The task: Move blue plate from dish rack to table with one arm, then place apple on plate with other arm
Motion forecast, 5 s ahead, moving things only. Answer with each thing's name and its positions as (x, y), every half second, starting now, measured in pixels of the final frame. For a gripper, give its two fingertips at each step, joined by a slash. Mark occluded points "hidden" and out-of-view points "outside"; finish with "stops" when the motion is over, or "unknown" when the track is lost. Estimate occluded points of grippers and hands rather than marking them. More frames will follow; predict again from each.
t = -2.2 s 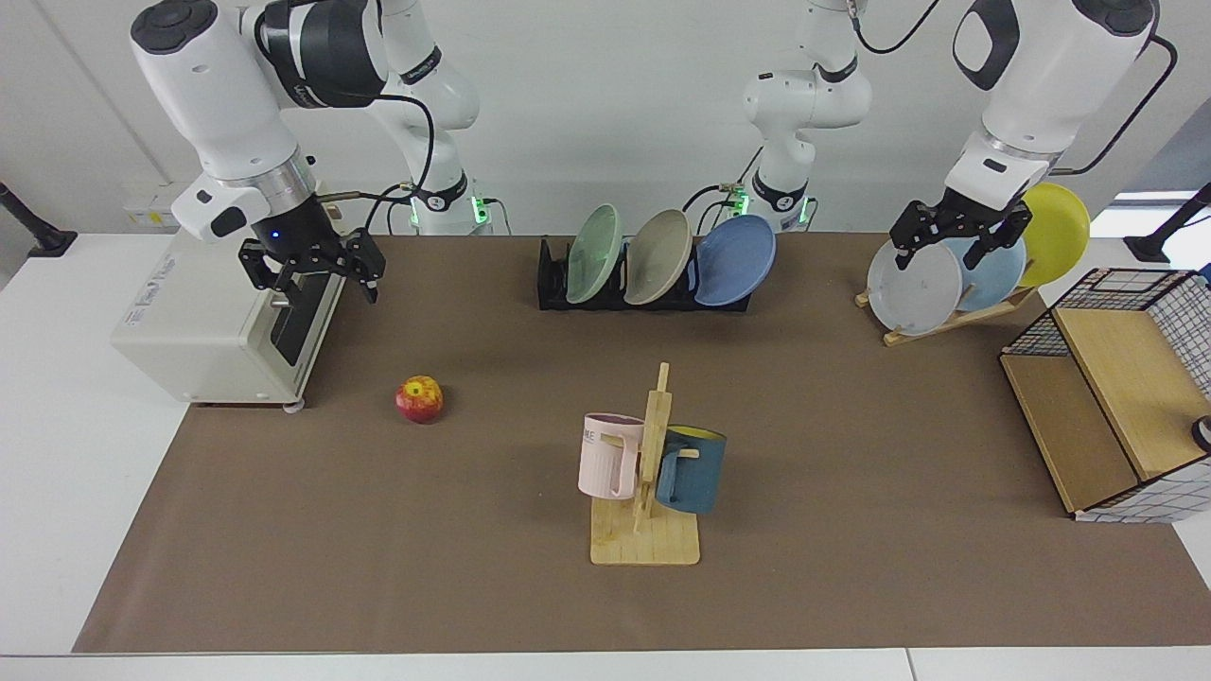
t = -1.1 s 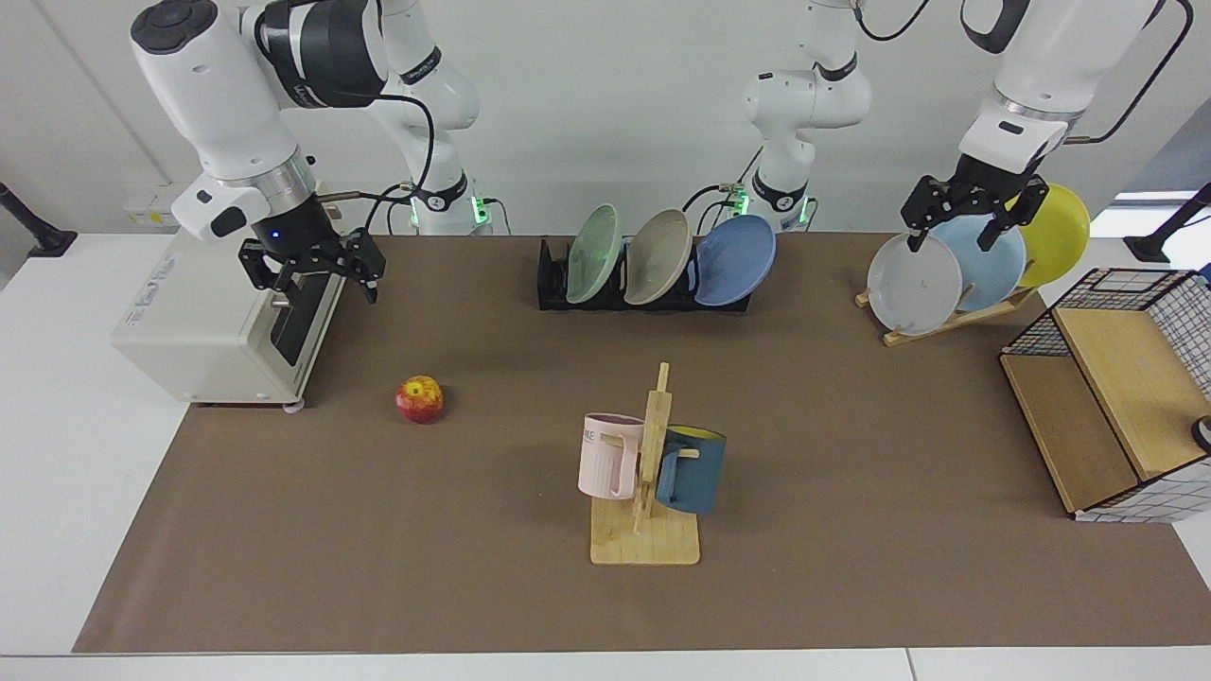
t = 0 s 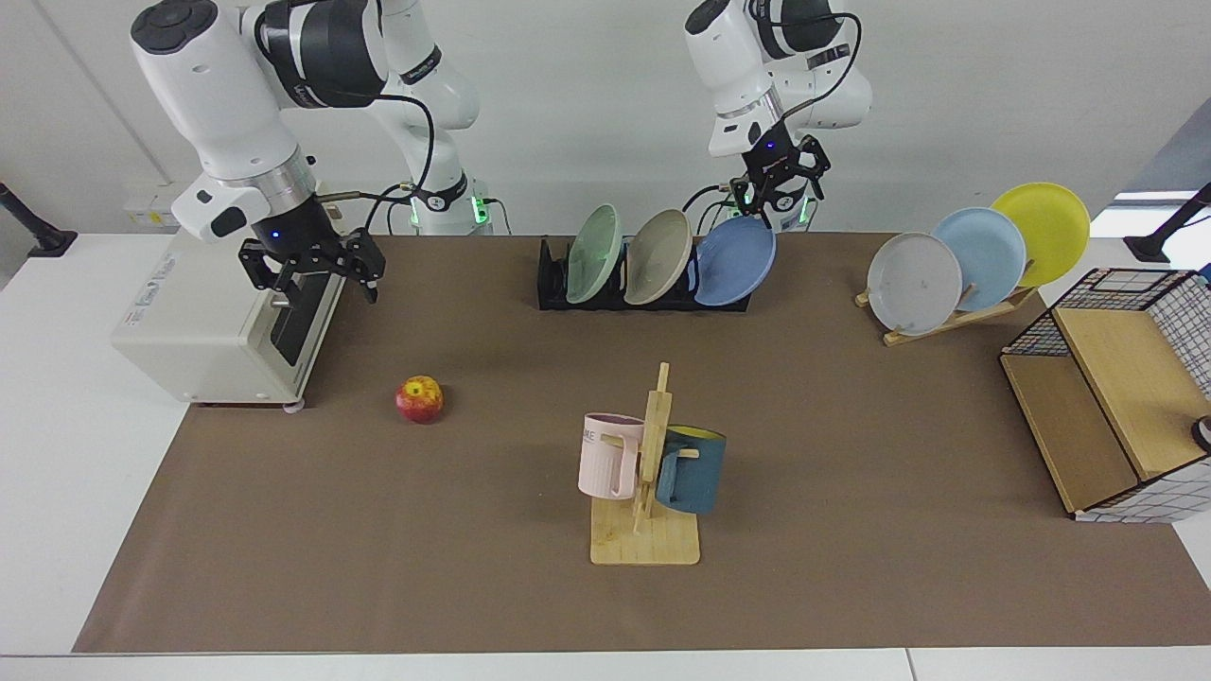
blue plate: (732, 261) (732, 261) (732, 261) (732, 261) (732, 261) (732, 262) (733, 260) (753, 257) (775, 283) (706, 336) (653, 357)
robot's left gripper: (771, 227)/(819, 200) (756, 236)/(802, 211) (750, 256)/(795, 234) (748, 264)/(795, 249) (741, 263)/(786, 250) (766, 263)/(776, 260) (767, 248)/(771, 247) (786, 224)/(790, 223) (837, 263)/(842, 262) (767, 331)/(771, 331) (695, 355)/(699, 355)
robot's right gripper: (304, 307)/(372, 301) (304, 307)/(372, 301) (302, 307)/(370, 301) (290, 313)/(360, 308) (307, 339)/(377, 333) (352, 399)/(417, 393) (366, 405)/(429, 403) (413, 430)/(468, 428) (387, 436)/(440, 432) (394, 414)/(445, 410) (400, 414)/(441, 408)

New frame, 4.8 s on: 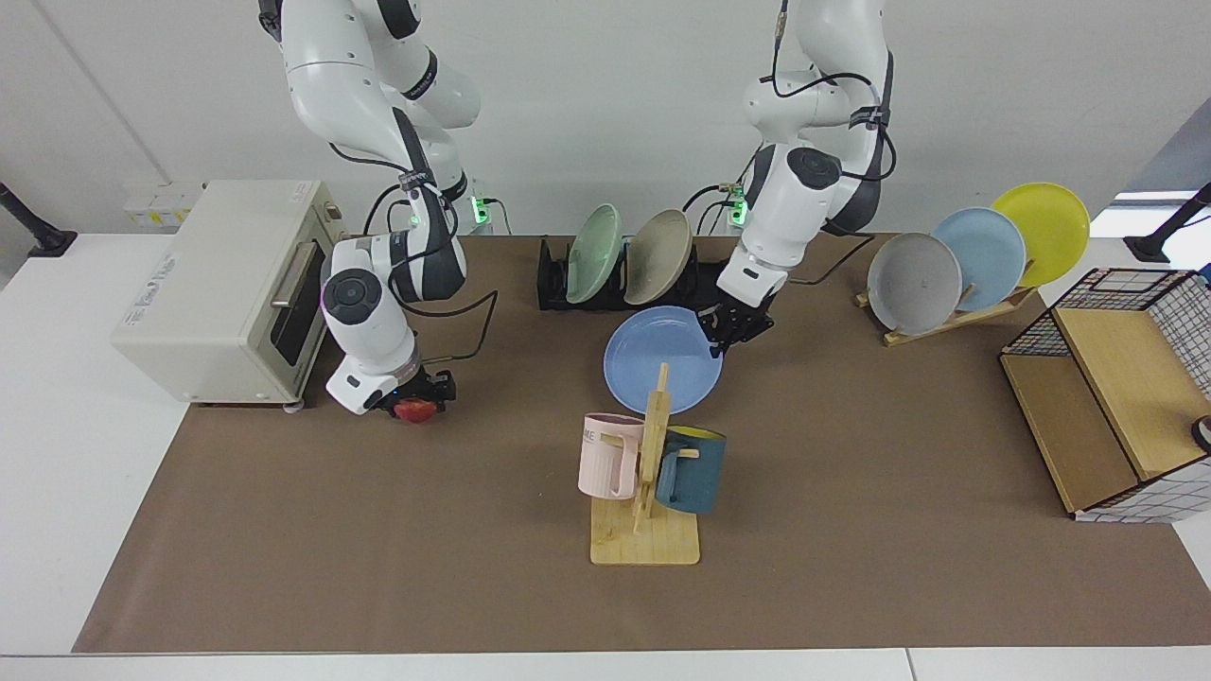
red apple: (416, 401) (415, 400) (391, 372) (375, 329) (387, 328) (536, 302) (627, 302) (643, 331) stops
robot's left gripper: (714, 356)/(717, 356) (692, 351)/(695, 351) (689, 349)/(694, 350) (692, 341)/(736, 344) (774, 308)/(831, 304) (891, 270)/(950, 269) stops
robot's right gripper: (395, 413)/(442, 408) (398, 415)/(439, 409) (375, 386)/(421, 382) (355, 343)/(404, 341) (365, 343)/(413, 340) (509, 316)/(554, 316) (614, 309)/(654, 313) (628, 340)/(665, 344) (615, 345)/(663, 351) (575, 326)/(631, 330) (432, 326)/(496, 320)

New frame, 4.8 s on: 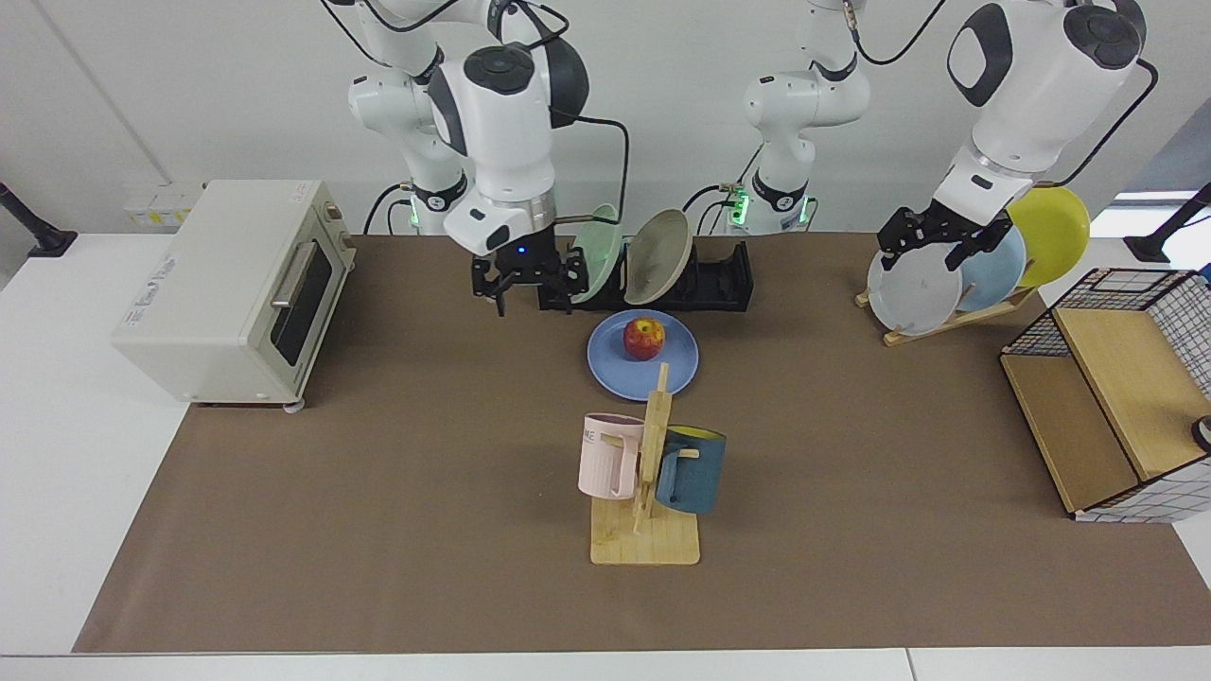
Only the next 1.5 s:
robot's right gripper: (506, 314)/(567, 312) (335, 335)/(403, 328) (312, 324)/(380, 318) (305, 315)/(372, 311)

